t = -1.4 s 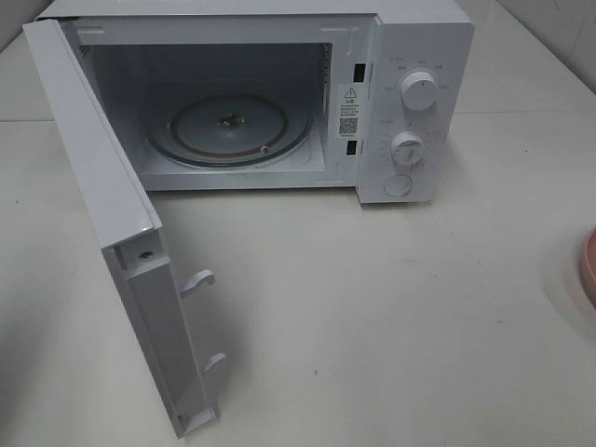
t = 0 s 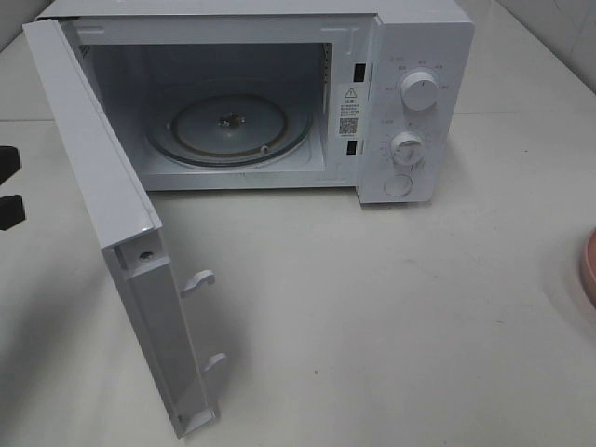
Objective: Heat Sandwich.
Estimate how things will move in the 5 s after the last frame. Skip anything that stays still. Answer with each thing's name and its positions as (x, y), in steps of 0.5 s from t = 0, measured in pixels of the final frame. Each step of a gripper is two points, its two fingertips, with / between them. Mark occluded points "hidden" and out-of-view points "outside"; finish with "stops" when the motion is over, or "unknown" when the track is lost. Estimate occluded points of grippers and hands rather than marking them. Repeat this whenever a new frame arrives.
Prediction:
white microwave door: (119, 216) (159, 190) (193, 163) (208, 136) (211, 121) (211, 118) stops
black robot gripper: (24, 210)/(20, 159) (109, 212)/(100, 161) (192, 200)/(177, 150) (272, 163)/(248, 121) (334, 139)/(301, 105) (363, 139)/(327, 107) (373, 139)/(336, 110) (375, 139)/(338, 110) (369, 138)/(333, 108) (348, 135)/(311, 102) (279, 178)/(249, 132)

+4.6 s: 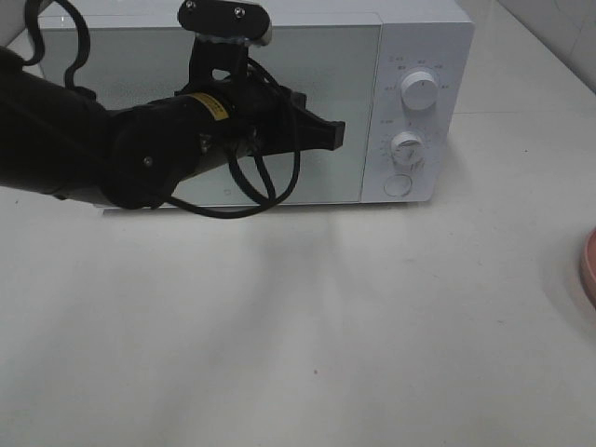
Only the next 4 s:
black robot gripper: (344, 134)/(306, 101) (263, 189)/(234, 140) (183, 244)/(162, 180) outside outside outside outside outside outside

